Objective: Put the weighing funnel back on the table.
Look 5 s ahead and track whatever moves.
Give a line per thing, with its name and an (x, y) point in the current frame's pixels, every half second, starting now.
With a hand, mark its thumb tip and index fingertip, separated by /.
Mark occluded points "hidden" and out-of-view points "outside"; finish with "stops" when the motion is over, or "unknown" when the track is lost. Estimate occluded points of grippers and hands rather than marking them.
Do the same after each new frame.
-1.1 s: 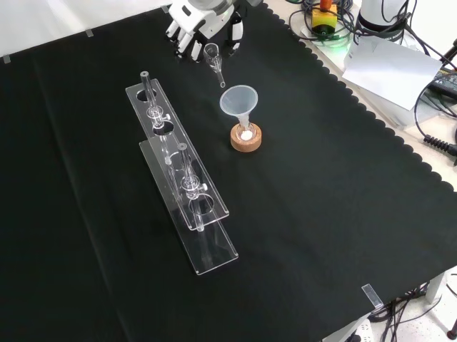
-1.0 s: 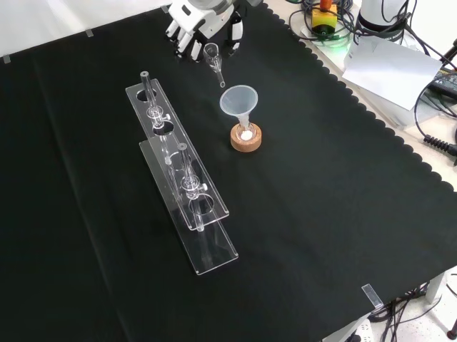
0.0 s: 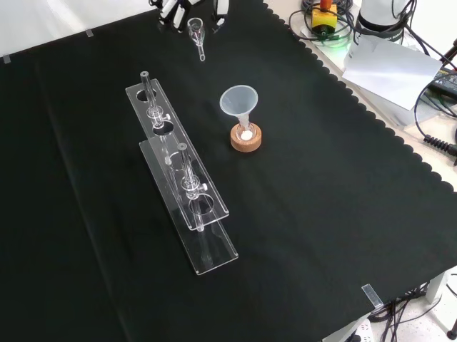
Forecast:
glass weighing funnel: (197, 36) (198, 50) (196, 62) (189, 66) (185, 75) (181, 83) (178, 90) (175, 94) (173, 96) stops
five-fingered robot hand: (214, 31)/(179, 31) (215, 44)/(179, 46) (211, 56)/(177, 59) (203, 61)/(171, 64) (198, 71)/(168, 72) (195, 78)/(165, 81) (191, 86)/(162, 87) (187, 89)/(159, 91) (185, 93)/(157, 94) (184, 95)/(156, 96) (184, 96)/(156, 96)

